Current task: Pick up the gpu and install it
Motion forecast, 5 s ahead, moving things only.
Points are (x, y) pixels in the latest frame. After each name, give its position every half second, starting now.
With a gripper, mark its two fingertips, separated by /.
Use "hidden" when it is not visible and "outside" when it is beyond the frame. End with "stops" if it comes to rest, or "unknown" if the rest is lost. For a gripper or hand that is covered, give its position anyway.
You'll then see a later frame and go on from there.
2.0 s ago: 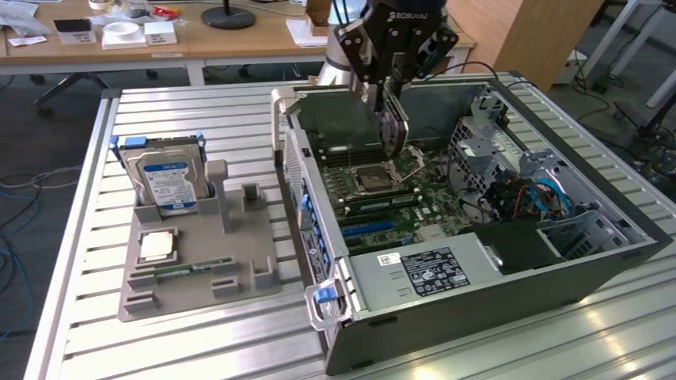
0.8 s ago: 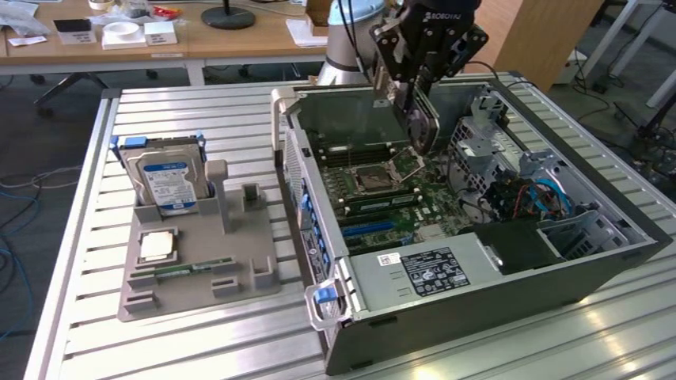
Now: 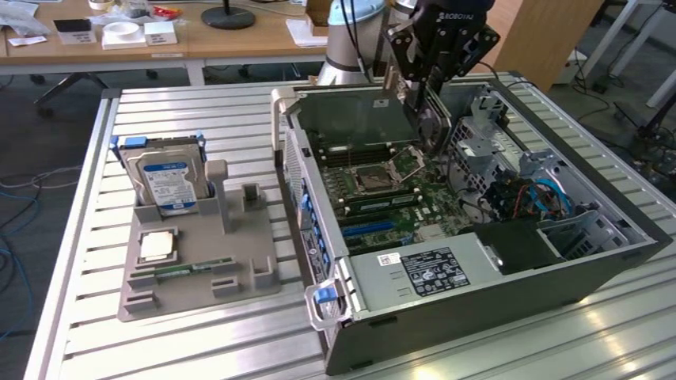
graphics card with black fan: (422, 107) (423, 107) (425, 107) (429, 106) (435, 105) (438, 104) (440, 104) (445, 104) (450, 103) (455, 102) (463, 101)
gripper: (426, 105)/(414, 106) (426, 105)/(414, 106) (427, 105)/(415, 105) (433, 104)/(421, 105) (440, 103)/(428, 104) (444, 103)/(433, 104) (444, 103)/(433, 104) (448, 103)/(437, 104) (454, 102)/(443, 103) (461, 102)/(449, 103) (469, 101)/(458, 102)

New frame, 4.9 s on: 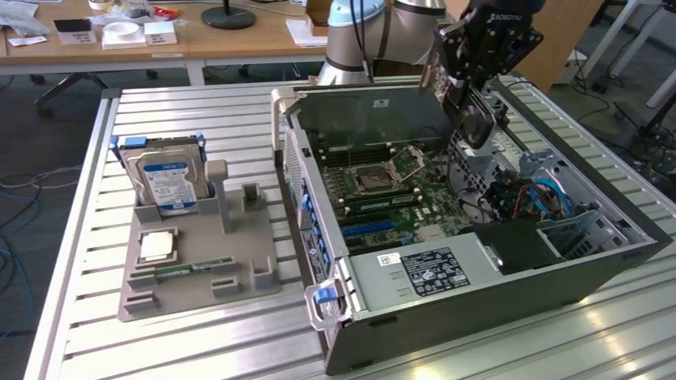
graphics card with black fan: (462, 101) (470, 99) (478, 98) (484, 98) stops
gripper: (467, 101)/(456, 102) (475, 101)/(464, 102) (484, 100)/(473, 101) (491, 99)/(481, 100) stops

